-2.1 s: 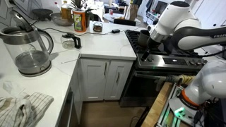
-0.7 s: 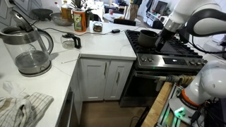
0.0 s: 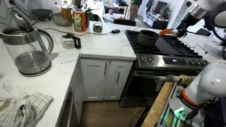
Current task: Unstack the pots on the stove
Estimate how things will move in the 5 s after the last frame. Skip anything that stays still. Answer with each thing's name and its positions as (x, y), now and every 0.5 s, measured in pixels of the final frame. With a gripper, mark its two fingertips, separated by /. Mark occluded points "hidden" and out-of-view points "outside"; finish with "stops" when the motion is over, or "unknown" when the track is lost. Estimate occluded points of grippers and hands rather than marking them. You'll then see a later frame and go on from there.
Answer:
gripper: (177, 30)/(174, 38) (176, 30)/(174, 38) (181, 26)/(180, 34) (180, 22)/(181, 29) (173, 21)/(175, 26) (172, 22)/(173, 26) (172, 22)/(173, 26) (171, 24)/(173, 28) (167, 25)/(170, 29) (166, 28)/(170, 31) (165, 28)/(170, 31)

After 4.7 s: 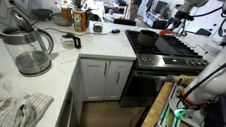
small dark pot with orange handle: (150, 36) (150, 36) (150, 36) (150, 36) (150, 37) (151, 36) (151, 34) (151, 33) (153, 30) (154, 26) (155, 22)
gripper: (166, 28)/(170, 31) (164, 29)/(168, 31) (162, 31)/(165, 32) (161, 31)/(165, 32) (161, 32)/(163, 32) (161, 31)/(163, 32) (162, 26)/(164, 27) (163, 25)/(165, 26) (164, 23)/(166, 24) (167, 19)/(169, 20) (171, 14)/(172, 15)

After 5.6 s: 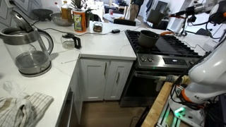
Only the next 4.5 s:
small dark pot with orange handle: (157, 17) (151, 22) (146, 27) (144, 30) stops
gripper: (171, 16)/(171, 16) (165, 19)/(165, 19) (158, 23)/(157, 23) (156, 25)/(156, 26) (155, 27)/(155, 27) (155, 29)/(155, 29) (156, 28)/(156, 29) (160, 24)/(160, 25) (163, 20)/(161, 22) (166, 21)/(163, 24)

